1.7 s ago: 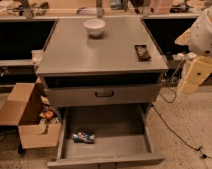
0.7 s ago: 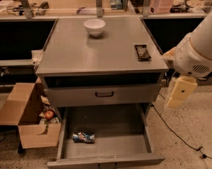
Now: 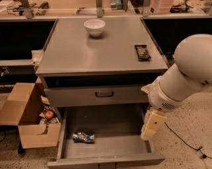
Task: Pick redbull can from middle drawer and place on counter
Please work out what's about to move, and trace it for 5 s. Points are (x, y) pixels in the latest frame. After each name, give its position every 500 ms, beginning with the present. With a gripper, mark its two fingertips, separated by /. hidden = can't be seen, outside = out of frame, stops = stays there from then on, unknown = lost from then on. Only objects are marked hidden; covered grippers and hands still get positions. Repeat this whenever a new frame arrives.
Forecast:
robot gripper with yellow fingers: (144, 139)/(142, 89) (138, 141)/(137, 92) (124, 148)/(125, 101) (102, 150)/(108, 106) (95, 151)/(103, 108) (95, 153)/(103, 113) (95, 159)/(104, 123) (94, 156)/(103, 121) (90, 155)/(99, 120) (85, 155)/(92, 119) (80, 153)/(88, 119)

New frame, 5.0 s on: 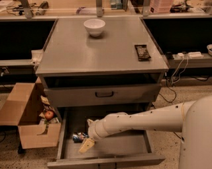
crushed Red Bull can: (83, 138) (83, 138) (83, 138) (83, 138) (83, 138) (83, 138) (84, 137) (83, 136) (83, 135) (84, 132) (87, 128)
robot gripper with yellow fingers: (80, 153)/(88, 119) (82, 151)/(89, 119) (84, 150)/(90, 119) (85, 149)/(91, 119) (87, 149)/(92, 119) (89, 149)/(93, 119) (89, 147)/(93, 124) (88, 143)/(91, 129) (88, 141)/(91, 128) (89, 138)/(92, 126) (92, 135)/(95, 122)

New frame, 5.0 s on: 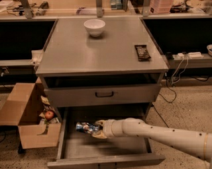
crushed Red Bull can: (87, 128) (87, 127) (87, 125) (82, 117) (79, 114) (77, 109) (74, 95) (72, 84) (72, 82) (73, 61) (77, 49)
robot gripper with yellow fingers: (92, 135)/(95, 122) (92, 134)/(95, 121) (92, 133)/(95, 119) (88, 125)/(90, 110) (86, 122)/(88, 106) (84, 117)/(86, 100) (82, 104)/(84, 86) (82, 94)/(83, 75) (81, 91)/(83, 73) (81, 71)/(85, 55) (84, 60)/(88, 46)

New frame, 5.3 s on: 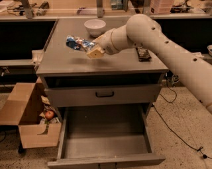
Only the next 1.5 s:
robot gripper with yellow fingers: (87, 54)/(91, 43) (89, 53)/(94, 42) (89, 53)/(95, 40) (88, 55)/(94, 38)

